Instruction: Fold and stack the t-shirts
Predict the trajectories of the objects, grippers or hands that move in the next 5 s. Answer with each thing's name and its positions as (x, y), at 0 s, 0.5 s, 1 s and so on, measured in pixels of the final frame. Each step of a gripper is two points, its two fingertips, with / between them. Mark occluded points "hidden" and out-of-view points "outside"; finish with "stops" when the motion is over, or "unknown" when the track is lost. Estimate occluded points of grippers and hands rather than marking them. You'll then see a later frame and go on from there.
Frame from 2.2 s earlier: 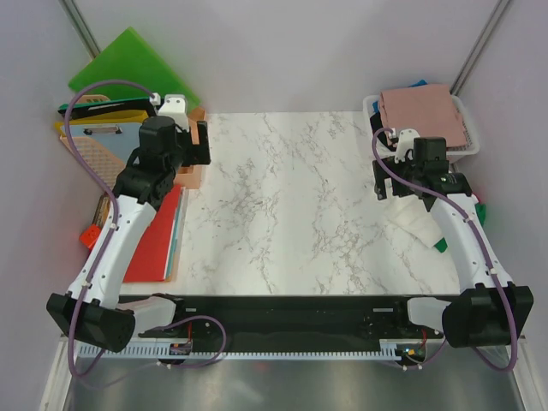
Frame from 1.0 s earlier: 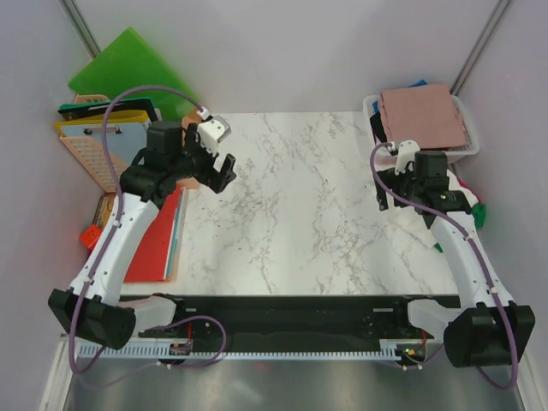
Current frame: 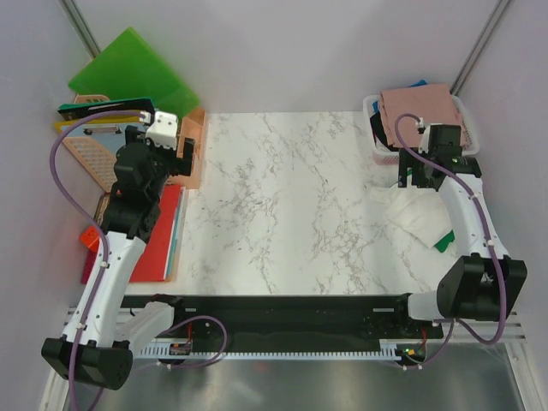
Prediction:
robot's left gripper: (149, 138)/(185, 146) (149, 146)/(185, 153) (158, 147)/(192, 155) (161, 151)/(195, 160) (165, 157)/(198, 166) (168, 158)/(200, 168) (172, 161)/(203, 171) (173, 162)/(203, 172) (172, 163)/(203, 173) (173, 167)/(203, 177) (174, 170)/(204, 181)
robot's right gripper: (402, 182)/(432, 182) (432, 205)/(460, 212) (435, 217)/(460, 224) (442, 212)/(467, 219) (441, 190)/(465, 198) (425, 216)/(448, 217) (425, 231)/(451, 226) (411, 239)/(434, 230) (419, 222)/(442, 219) (442, 211)/(463, 215) (464, 216)/(483, 222)

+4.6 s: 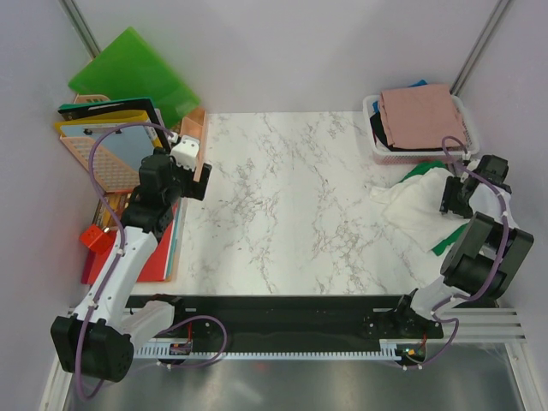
white t-shirt: (425, 206) (431, 208) (432, 208) (432, 209) (432, 209) (432, 216) (430, 234) (430, 241) stops
green t-shirt: (441, 206) (444, 207) (444, 207) (444, 207) (444, 207) (445, 211) (445, 224) (445, 229) stops
robot's right gripper: (444, 212)/(464, 216) (465, 216)/(484, 223) (464, 215)/(482, 221) (463, 200)/(486, 205) (434, 206)/(463, 211) (427, 213)/(455, 217) (425, 239)/(455, 239) (425, 254)/(455, 251) (442, 214)/(475, 210) (440, 200)/(468, 199) (438, 210)/(464, 209)

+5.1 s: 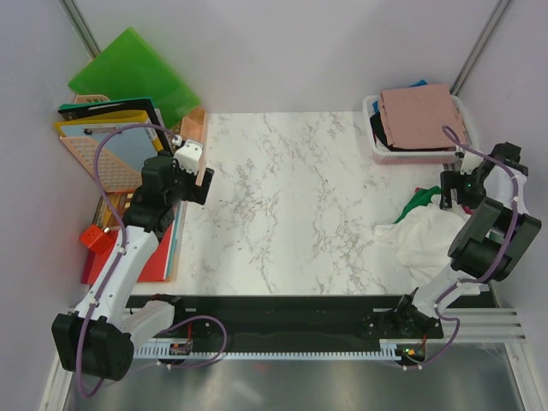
white t-shirt: (432, 240) (432, 240) (432, 240) (432, 239) (433, 234) (433, 232) (433, 232) (434, 230) (434, 228) (435, 226) (436, 219)
green t-shirt: (445, 229) (445, 229) (445, 229) (446, 229) (447, 227) (448, 227) (448, 227) (448, 227) (448, 227) (448, 223) (448, 216)
robot's right gripper: (441, 208)/(468, 207) (448, 197)/(479, 194) (439, 229)/(468, 225) (440, 230)/(467, 229) (445, 216)/(473, 216) (450, 220)/(483, 210) (433, 269)/(460, 255) (447, 286)/(468, 264) (449, 279)/(466, 254) (450, 271)/(470, 251) (462, 253)/(462, 253)

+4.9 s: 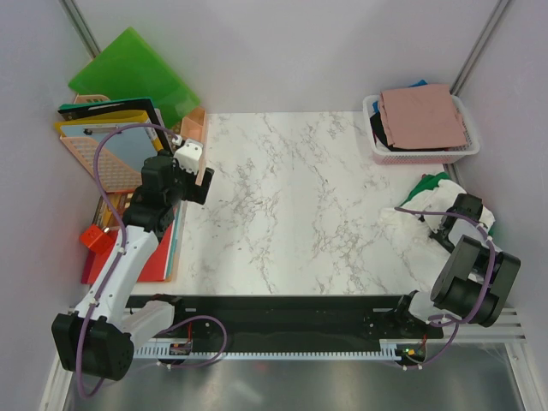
white t-shirt: (436, 220) (433, 210) (431, 205) (431, 209) (431, 212) (430, 215) (430, 229) (432, 233) stops
green t-shirt: (448, 217) (446, 207) (445, 202) (445, 206) (444, 209) (444, 212) (446, 223) (446, 228) stops
robot's left gripper: (176, 171)/(206, 182) (176, 171)/(206, 182) (176, 171)/(205, 182) (176, 171)/(205, 182) (176, 171)/(206, 183) (177, 171)/(206, 183) (177, 171)/(206, 183) (177, 171)/(206, 183) (189, 153)/(216, 167) (203, 158)/(227, 172) (194, 174)/(219, 189)
robot's right gripper: (461, 254)/(463, 253) (463, 242)/(465, 240) (467, 229)/(469, 228) (454, 239)/(480, 222) (461, 218)/(461, 218) (442, 218)/(442, 218) (438, 243)/(438, 243) (439, 233)/(439, 233) (451, 152)/(487, 143) (407, 122)/(433, 113) (393, 132)/(418, 128)

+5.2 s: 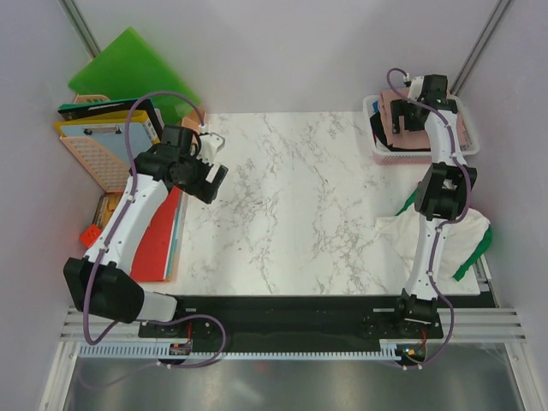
pink t-shirt: (422, 118) (420, 116) (415, 119) (404, 126) (383, 153) (351, 180) (324, 203) (323, 203) (320, 204) (312, 203) (297, 146)
robot's left gripper: (190, 181)/(215, 196) (190, 186)/(215, 202) (199, 196)/(222, 210) (199, 196)/(222, 210) (198, 191)/(221, 207) (198, 195)/(221, 210) stops
robot's right gripper: (394, 131)/(419, 127) (408, 127)/(408, 127) (435, 85)/(435, 85) (434, 100)/(434, 100) (364, 131)/(364, 131) (324, 146)/(330, 138) (334, 159)/(355, 130) (316, 235)/(327, 215) (311, 238)/(319, 228) (295, 192)/(295, 192) (369, 106)/(369, 106)

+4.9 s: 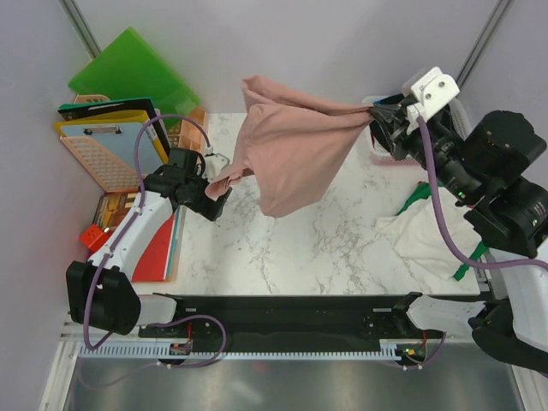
pink t-shirt: (291, 143) (343, 175) (317, 203) (312, 184) (313, 192) (313, 192) (314, 191) (314, 191) (314, 191) (311, 189) (288, 169)
robot's left gripper: (197, 198)/(220, 213) (197, 198)/(220, 213) (197, 198)/(220, 213) (197, 200)/(221, 215) (199, 202)/(221, 217) (226, 209)/(244, 221) (254, 207)/(266, 211) (241, 207)/(259, 211) (256, 216)/(256, 216) (251, 215)/(251, 215) (241, 157)/(241, 157)
robot's right gripper: (367, 105)/(367, 105) (347, 131)/(347, 131) (307, 161)/(307, 161) (366, 100)/(385, 87) (370, 165)/(393, 148) (335, 220)/(348, 203) (347, 208)/(363, 192) (349, 214)/(365, 198) stops

